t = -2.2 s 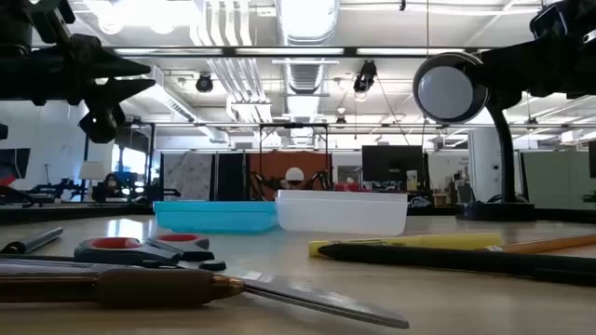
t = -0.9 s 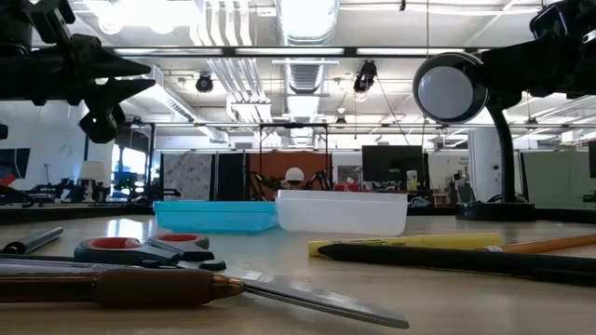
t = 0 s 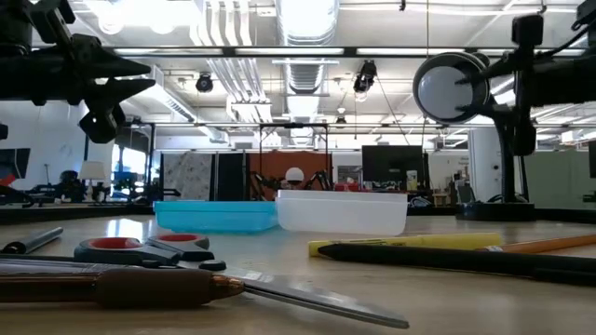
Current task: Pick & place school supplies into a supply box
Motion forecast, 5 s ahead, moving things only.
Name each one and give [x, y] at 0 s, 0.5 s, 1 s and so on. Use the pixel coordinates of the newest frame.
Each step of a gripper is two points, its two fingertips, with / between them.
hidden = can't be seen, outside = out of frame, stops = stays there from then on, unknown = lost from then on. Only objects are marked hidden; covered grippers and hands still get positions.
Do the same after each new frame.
robot's left gripper: [153, 89]/[150, 80] [153, 92]/[151, 84] [159, 66]/[158, 56] [186, 53]/[186, 43] [260, 73]/[264, 63] [299, 89]/[305, 78] [371, 97]/[380, 85] [414, 123]/[425, 110] [437, 130]/[450, 120] [467, 127]/[485, 116] [461, 141]/[480, 130]
robot's right gripper: [452, 91]/[454, 112] [465, 137]/[473, 159] [509, 148]/[523, 159] [552, 161]/[570, 171] outside outside outside outside outside [588, 226]/[588, 226] outside

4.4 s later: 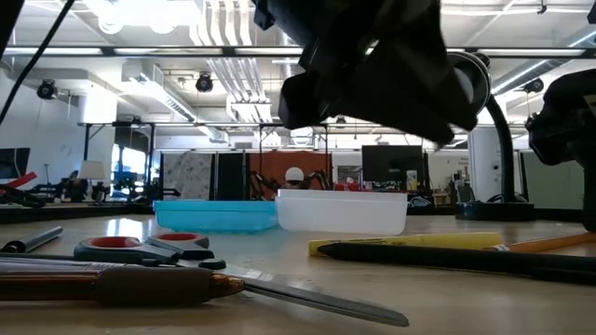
orange pencil: [551, 244] [551, 244] [551, 244] [551, 244] [551, 244] [551, 243] [545, 234] [532, 209] [529, 210] [521, 206] [471, 174]
robot's left gripper: [459, 135]/[476, 124] [464, 134]/[483, 122] [483, 168]/[523, 154] [482, 225]/[526, 223] [482, 234]/[526, 234] [472, 249]/[515, 250] [483, 240]/[526, 238] [483, 242]/[524, 241] [494, 243]/[510, 242] [491, 228]/[492, 228] [446, 155]/[447, 155]
robot's right gripper: [593, 232]/[593, 232] [592, 225]/[592, 226] outside outside outside [594, 232]/[594, 232] outside outside outside [586, 216]/[586, 216] [516, 138]/[516, 138]

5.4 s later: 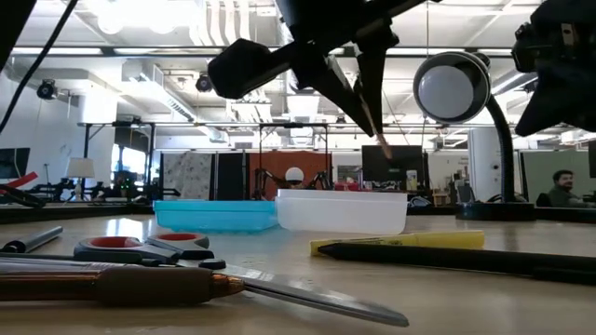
orange pencil: [372, 121] [363, 166] [354, 181] hidden hidden hidden hidden hidden hidden hidden hidden
gray and red scissors: [222, 273] [222, 273] [222, 273] [222, 273] [222, 273] [222, 273] [222, 273] [222, 273] [222, 273] [229, 265] [254, 223]
robot's left gripper: [375, 133]/[375, 133] [369, 178]/[369, 178] [355, 196]/[361, 195] [354, 142]/[377, 134] [237, 52]/[257, 28] [100, 150]/[104, 150] [134, 181]/[102, 188] [173, 170]/[136, 173] [169, 231]/[130, 240] [164, 261]/[132, 269] [158, 257]/[140, 262]
robot's right gripper: [519, 135]/[519, 135] [525, 140]/[525, 140] [527, 143]/[527, 143] [542, 149]/[542, 149] [552, 133]/[551, 135] [513, 169]/[511, 188] [499, 146]/[489, 166] [511, 150]/[499, 168] [515, 158]/[504, 175] [517, 161]/[506, 177] [505, 161]/[500, 176]

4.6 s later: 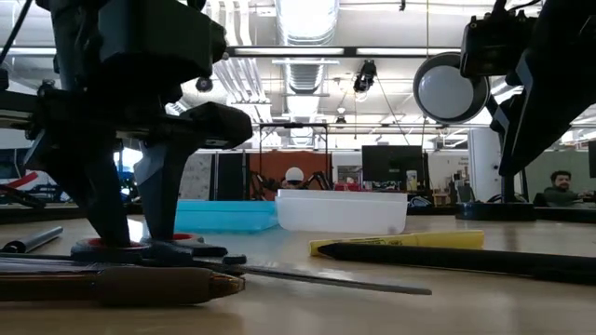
gray and red scissors: [231, 263] [260, 213] [290, 162] [312, 141] [324, 166] [334, 184] [339, 189] [342, 194] [339, 196] [336, 207] [331, 223]
white supply box with blue lid: [281, 213] [281, 213] [281, 213] [286, 213] [299, 211] [304, 211] [295, 212] [288, 213] [287, 213] [283, 213] [277, 213]
robot's left gripper: [160, 263]/[135, 269] [167, 246]/[150, 250] [214, 164]/[209, 160] [316, 135]/[326, 128] [315, 178]/[324, 174] [333, 174]/[342, 171] [351, 166]/[361, 163] [335, 191]/[346, 189] [328, 195]/[339, 193] [320, 201]/[331, 200] [322, 191]/[344, 188]
robot's right gripper: [517, 161]/[506, 177] [489, 150]/[489, 166] [456, 92]/[469, 110] [470, 77]/[484, 97] [494, 89]/[506, 106] [504, 97]/[517, 112] [506, 109]/[520, 123] [513, 116]/[526, 130] stops

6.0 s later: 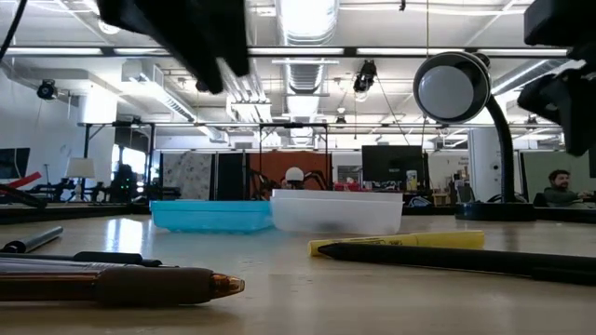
gray marker: [33, 241] [33, 241] [33, 241] [34, 241] [47, 236] [114, 194] [291, 108] [308, 168] hidden hidden hidden
robot's left gripper: [220, 93]/[242, 79] [28, 122]/[75, 118] [10, 227]/[60, 227] [10, 248]/[53, 249] [52, 256]/[56, 256] [110, 192]/[113, 191] [316, 118]/[317, 117] [320, 182]/[321, 182] [310, 194]/[322, 192] [266, 78]/[273, 66] outside
robot's right gripper: outside/[577, 156] [578, 156]/[535, 168] [540, 160]/[517, 173] [539, 163]/[517, 175] [534, 168]/[514, 177] [489, 128]/[483, 141] [481, 97]/[482, 112] [489, 111]/[492, 124] [490, 113]/[493, 126] [506, 116]/[501, 128] [507, 115]/[501, 128]

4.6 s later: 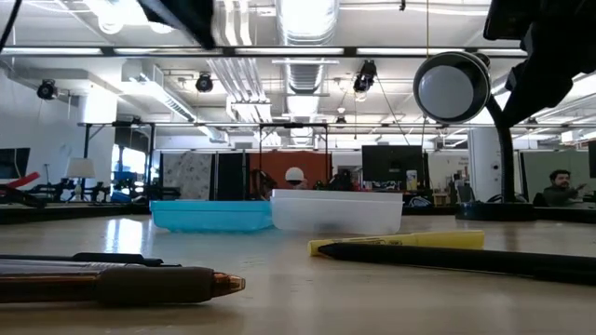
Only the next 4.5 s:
thin black pen: hidden hidden hidden hidden [182, 151] [316, 133] hidden hidden hidden hidden
robot's left gripper: [217, 49]/[217, 32] outside outside outside [259, 88]/[261, 87] [330, 171]/[331, 170] [324, 175]/[335, 169] [289, 59]/[295, 40] [261, 36]/[273, 17] [243, 16]/outside
robot's right gripper: [507, 116]/[501, 128] [507, 115]/[502, 128] [506, 115]/[503, 129] [506, 115]/[504, 129] [477, 110]/[486, 124] [483, 104]/[491, 121] [484, 105]/[492, 122] [543, 118]/[530, 133] [557, 160]/[509, 169] [509, 218]/[466, 211]

